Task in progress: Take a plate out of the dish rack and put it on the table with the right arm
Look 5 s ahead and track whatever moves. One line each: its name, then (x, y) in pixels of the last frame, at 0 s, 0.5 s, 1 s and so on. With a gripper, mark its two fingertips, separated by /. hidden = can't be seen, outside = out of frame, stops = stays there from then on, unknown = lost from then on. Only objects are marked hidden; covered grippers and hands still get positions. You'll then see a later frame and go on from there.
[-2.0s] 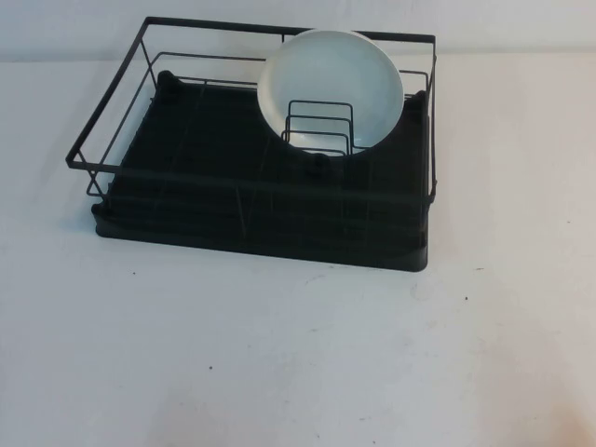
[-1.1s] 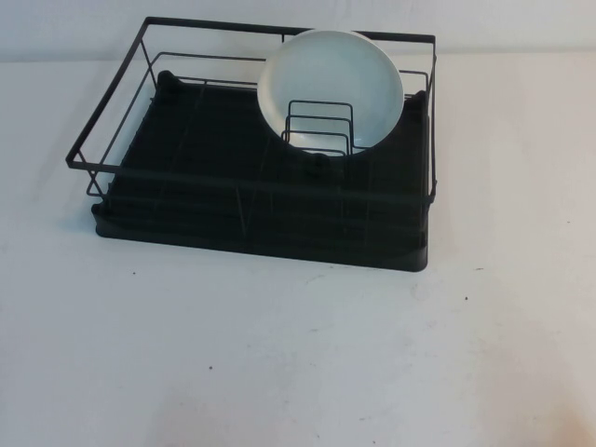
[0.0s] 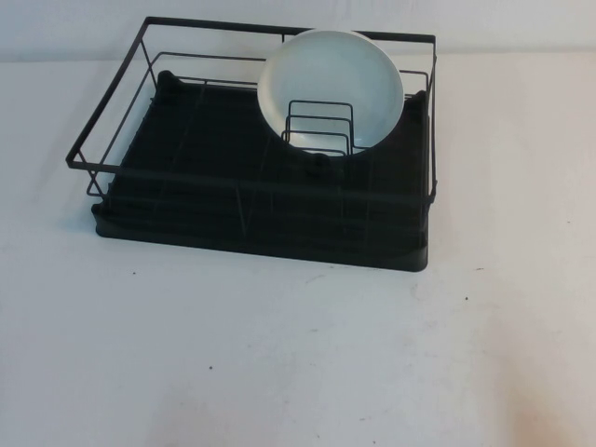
white round plate: (331, 92) (331, 92) (331, 92) (331, 92) (331, 92) (331, 92) (331, 92) (332, 85) (335, 64) (339, 42) (366, 20)
robot's right gripper: outside outside outside (464, 42)/(464, 42) (404, 38)/(407, 37) (388, 54)/(409, 41) (375, 54)/(396, 39) (374, 58)/(394, 44) (374, 66)/(390, 56) (393, 33)/(396, 30) outside

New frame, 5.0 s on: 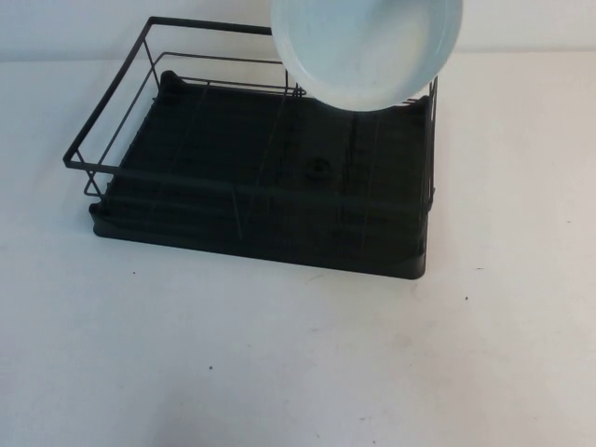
white round plate: (366, 20) (400, 5) (425, 179) (369, 287) (341, 327) (331, 320) (321, 313) (317, 320) (312, 328) stops
robot's right gripper: outside outside (530, 183)/(533, 184) (459, 313)/(461, 314) (415, 341)/(418, 341) (404, 327)/(407, 328) (392, 318)/(397, 320) (382, 311)/(408, 321) (434, 290)/(437, 291) (541, 299)/(541, 299) (582, 371)/(582, 371)

